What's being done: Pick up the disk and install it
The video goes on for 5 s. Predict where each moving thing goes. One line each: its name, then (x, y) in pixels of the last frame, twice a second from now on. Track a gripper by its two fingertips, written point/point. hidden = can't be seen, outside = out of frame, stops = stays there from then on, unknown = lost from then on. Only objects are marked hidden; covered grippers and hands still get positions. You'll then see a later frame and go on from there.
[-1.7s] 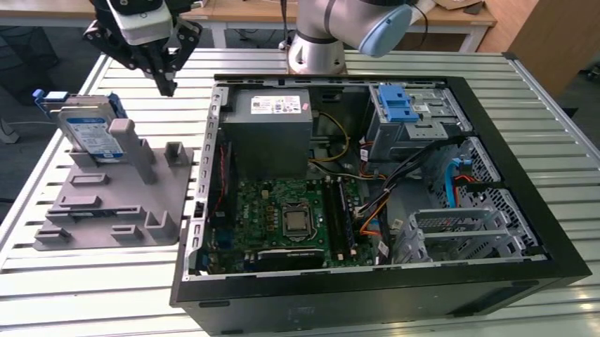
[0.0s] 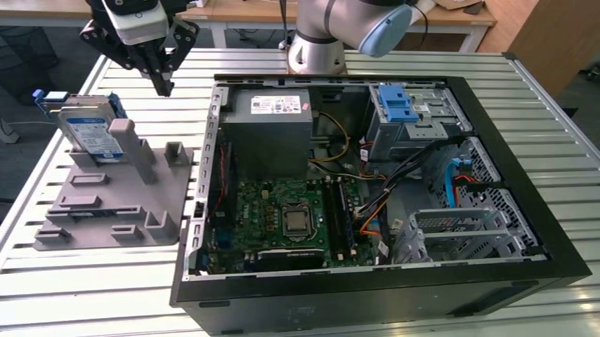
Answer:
gripper: (169, 95)/(169, 95) (169, 95)/(168, 95) (165, 94)/(165, 94) (161, 94)/(161, 94) (157, 93)/(156, 93) (153, 93)/(152, 93) (151, 93)/(150, 93) stops

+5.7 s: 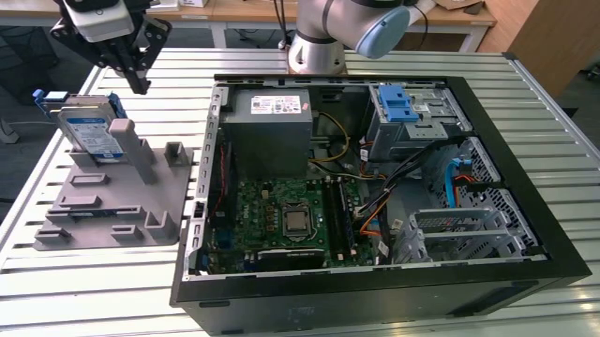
gripper: (145, 93)/(145, 93) (144, 93)/(144, 93) (140, 93)/(139, 93) (133, 90)/(132, 90) (130, 88)/(130, 88) (130, 88)/(130, 88) (123, 87)/(122, 87) (113, 85)/(113, 85) (100, 85)/(100, 85) (94, 85)/(94, 85) (80, 85)/(79, 85)

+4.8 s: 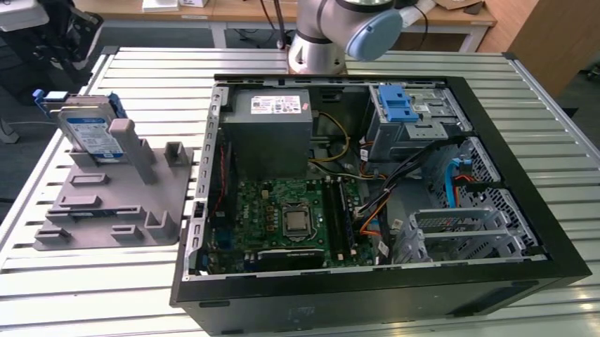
gripper: (86, 85)/(85, 85) (72, 85)/(71, 85) (58, 84)/(58, 84) (48, 84)/(47, 84) stops

